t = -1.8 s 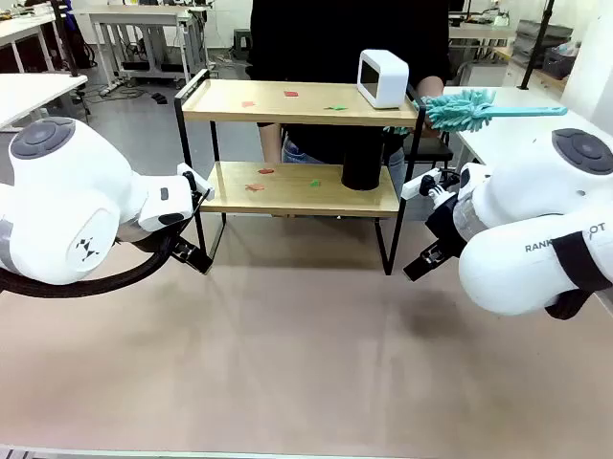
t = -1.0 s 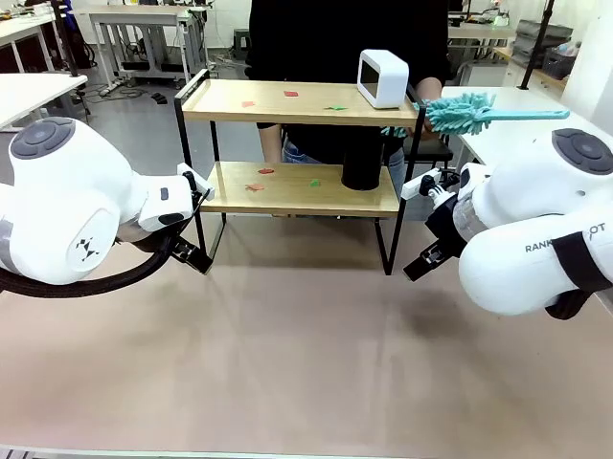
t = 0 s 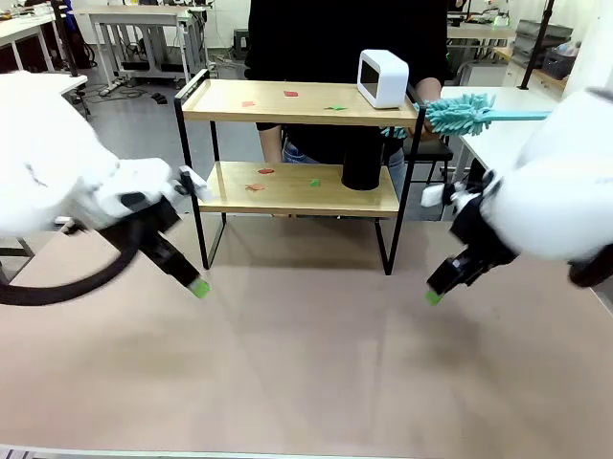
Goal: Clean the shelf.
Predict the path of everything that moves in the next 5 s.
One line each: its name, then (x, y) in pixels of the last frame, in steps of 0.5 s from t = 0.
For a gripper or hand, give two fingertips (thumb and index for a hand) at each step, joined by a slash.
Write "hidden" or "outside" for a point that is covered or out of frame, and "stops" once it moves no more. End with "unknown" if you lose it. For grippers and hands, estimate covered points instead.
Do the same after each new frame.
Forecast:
turquoise duster: (467, 116) (466, 116) (474, 121) (484, 126) (497, 128) (511, 131) (522, 133) (521, 131) (520, 130) (518, 129) (515, 128)
hand on the right: (417, 112)/(422, 137) (417, 112)/(422, 137) (420, 115)/(434, 137) (426, 117)/(445, 137) (440, 119)/(460, 140) (454, 120)/(475, 143) (465, 121)/(486, 145) (464, 119)/(485, 144) (464, 117)/(484, 143) stops
robot's left gripper: (184, 310)/(164, 289) (12, 201)/(14, 196) outside outside outside stops
robot's right gripper: (447, 294)/(412, 309) (565, 199)/(543, 172) outside outside outside outside outside outside (607, 188)/outside (545, 176)/(556, 128) (523, 176)/(529, 124)

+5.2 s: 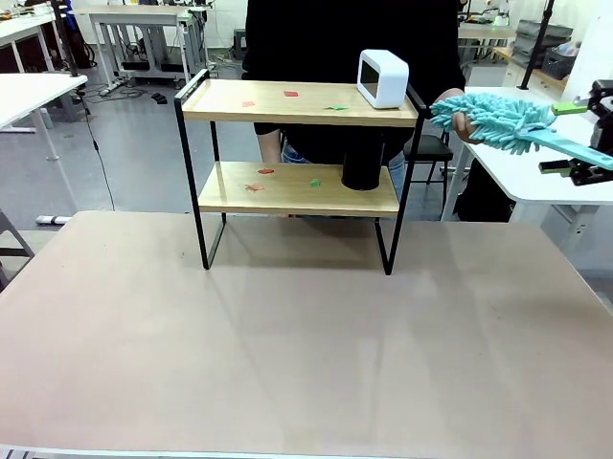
turquoise duster: (513, 127) (511, 127) (511, 126) (517, 122) (518, 120) (544, 99) (564, 118) (559, 161) (555, 176) stops
black cup: (362, 160) (362, 160) (362, 160) (362, 160) (362, 160) (362, 160) (362, 160) (362, 160) (362, 160) (362, 160) (353, 103)
hand on the left: (288, 216)/(279, 229) (288, 216)/(278, 229) (287, 216)/(278, 229) (287, 216)/(277, 229) (284, 215)/(274, 229) (272, 213)/(263, 227) (259, 213)/(249, 227) (255, 209)/(246, 221) (262, 209)/(253, 220) (274, 214)/(265, 227) (273, 214)/(264, 227)
hand on the right: (459, 115)/(481, 142) (458, 115)/(480, 141) (457, 114)/(479, 139) (458, 108)/(481, 133) (452, 136)/(469, 149) (407, 160)/(417, 172) (377, 180)/(383, 195) (375, 181)/(379, 197) (359, 160)/(380, 178) (334, 136)/(382, 153) (335, 86)/(364, 94)
robot's right gripper: (517, 177)/(523, 125) (510, 167)/(512, 140) (511, 166)/(512, 140) (518, 156)/(519, 149) (519, 156)/(520, 150) (536, 150)/(537, 143) outside outside outside outside outside

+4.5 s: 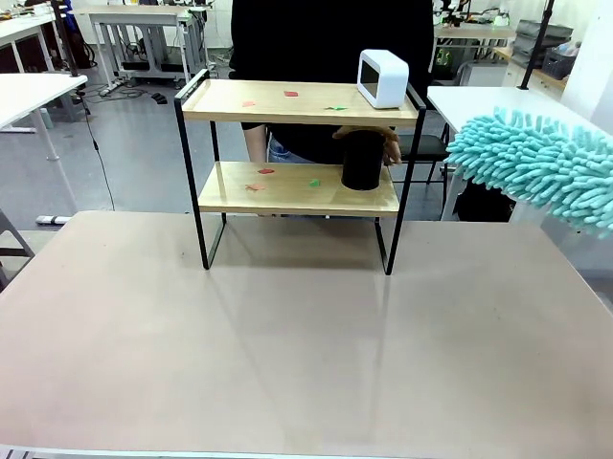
turquoise duster: (555, 175) (555, 175) (555, 175) (555, 175) (555, 175) (555, 175) (550, 179) (484, 227) (447, 213) (410, 200) (381, 178)
black cup: (362, 160) (353, 103) (344, 46) (316, 27) (310, 40) (329, 30) (351, 23) (365, 21) stops
hand on the left: (274, 214)/(265, 227) (273, 214)/(264, 227) (271, 214)/(263, 227) (263, 213)/(254, 226) (258, 213)/(248, 226) (260, 213)/(250, 226) (274, 212)/(265, 226) (285, 214)/(276, 228) stops
hand on the right: (334, 136)/(382, 153) (335, 86)/(364, 94) (335, 37)/(346, 36) (305, 23)/(309, 20) (298, 35)/(302, 34) (317, 26)/(323, 23) (342, 16)/(349, 12) (355, 15)/(363, 12) (353, 14)/(360, 11) stops
robot's right gripper: outside outside outside outside outside outside outside (549, 282)/(545, 280) (425, 246)/(419, 245) (424, 248)/(418, 247) (399, 228)/(394, 227)

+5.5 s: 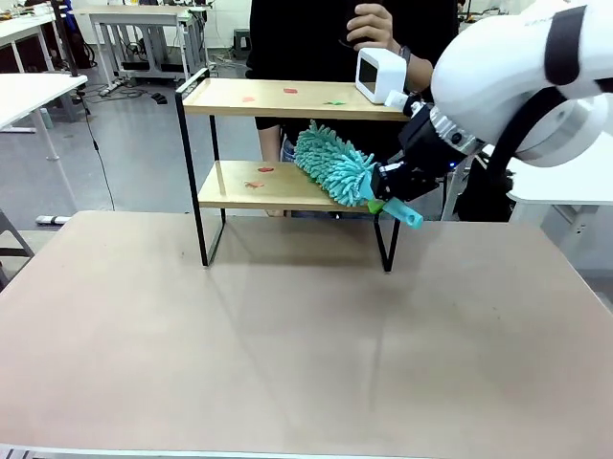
turquoise duster: (351, 173) (326, 182) (315, 186) (299, 202) (302, 215) (310, 226) (361, 216) (480, 176) (554, 161) (573, 170) (573, 173)
black cup: (362, 19) (362, 19) (362, 20) (361, 21) (360, 21) (359, 21) (356, 42) (351, 94) (347, 138) (347, 156) (349, 158)
red paper scrap: (265, 169) (266, 170) (252, 174) (214, 192) (200, 219) (194, 249) (190, 267) stops
peach paper scrap: (255, 185) (256, 186) (256, 186) (228, 202) (207, 231) (187, 264) (175, 284) stops
green paper scrap: (314, 181) hidden hidden (250, 224) (252, 237) (254, 255) (255, 265) stops
hand on the left: (288, 214)/(279, 228) (288, 214)/(279, 228) (287, 214)/(278, 228) (287, 214)/(278, 228) (286, 214)/(277, 228) (285, 214)/(276, 228) (284, 214)/(275, 228) (283, 214)/(274, 228) (279, 214)/(271, 228) (275, 214)/(267, 228) (273, 214)/(265, 228)
hand on the right: (350, 12)/(355, 11) (349, 12)/(354, 11) (349, 13)/(354, 11) (348, 14)/(354, 12) (347, 14)/(353, 12) (346, 14)/(352, 12) (343, 36)/(349, 35) (335, 89)/(341, 93) (327, 128)/(351, 133) (325, 140)/(365, 148) (352, 49)/(359, 68)
robot's right gripper: (364, 220)/(359, 220) (340, 231)/(335, 230) (331, 233)/(326, 232) (329, 245)/(325, 246) (344, 263)/(341, 264) (366, 263)/(365, 265) (380, 266)/(378, 266) (526, 233)/(528, 228) outside outside outside

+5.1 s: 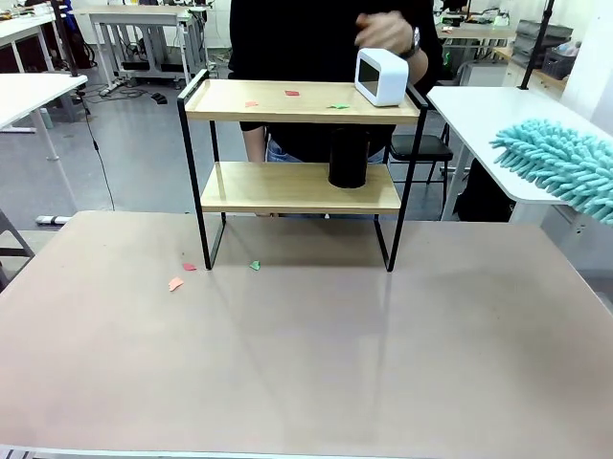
turquoise duster: (573, 172) (573, 173) (573, 173) (572, 174) (558, 114) (520, 84) (471, 99) (454, 67) (407, 70) (372, 89) (339, 94)
white digital clock: (381, 77) (381, 76) (359, 44) (321, 15) (303, 15) (319, 13) (349, 2) (367, 0) (374, 0) stops
red paper scrap: (292, 93) (292, 93) (292, 93) (292, 93) (292, 93) (292, 93) (292, 93) (292, 93) (292, 93) (287, 93) (264, 94)
green paper scrap: (338, 106) (338, 106) (338, 106) (338, 106) (338, 106) (338, 106) (338, 106) (338, 106) (337, 106) (327, 107) (293, 109)
hand on the left: (273, 214)/(264, 228) (272, 214)/(263, 228) (268, 214)/(259, 228) (261, 214)/(253, 228) (256, 214)/(247, 228) (258, 213)/(249, 227) (264, 211)/(256, 225) (283, 214)/(273, 228) (287, 214)/(277, 228) stops
hand on the right: (360, 19)/(356, 41) (368, 41)/(400, 46) (365, 35)/(365, 36) (341, 13)/(310, 10) (323, 18)/(288, 12) (337, 14)/(304, 10) (362, 0)/(334, 0) (383, 0)/(354, 0) (388, 0)/(360, 0) stops
robot's right gripper: outside outside outside outside outside (475, 146)/(473, 139) (473, 154)/(471, 147) (447, 119)/(443, 113) (405, 116)/(401, 111) (373, 139)/(369, 134) (347, 146)/(343, 141)

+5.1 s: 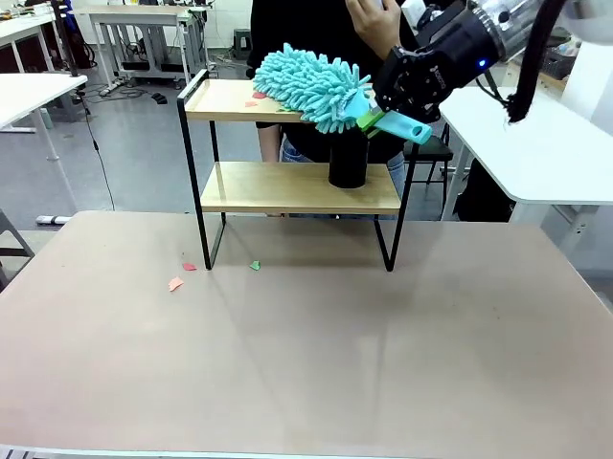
turquoise duster: (332, 95) (329, 129) (345, 133) (383, 103) (523, 88) (561, 166) (562, 184) (561, 182) (564, 148) (538, 133) (493, 186)
white digital clock: (374, 1) (371, 1) (370, 1) (369, 1) (368, 1) (367, 1) (359, 28) (355, 60) (357, 77) stops
red paper scrap: (260, 95) (227, 186) (222, 287) stops
peach paper scrap: (251, 103) hidden (282, 289) stops
green paper scrap: (286, 110) (300, 235) (294, 274) stops
hand on the right: (387, 0)/(359, 0) (385, 0)/(356, 0) (385, 0)/(356, 0) (383, 0)/(355, 0) (382, 0)/(354, 0) (381, 0)/(353, 0) (365, 11)/(360, 16) (350, 34)/(370, 46) (340, 59)/(365, 69) (334, 63)/(350, 63) outside
robot's right gripper: (344, 147)/(340, 142) (366, 164)/(363, 160) (404, 167)/(404, 162) (419, 154)/(419, 147) (596, 142)/(603, 132) (611, 220)/outside (579, 240)/(582, 233) (587, 235)/(591, 227) (587, 235)/(590, 228) outside outside

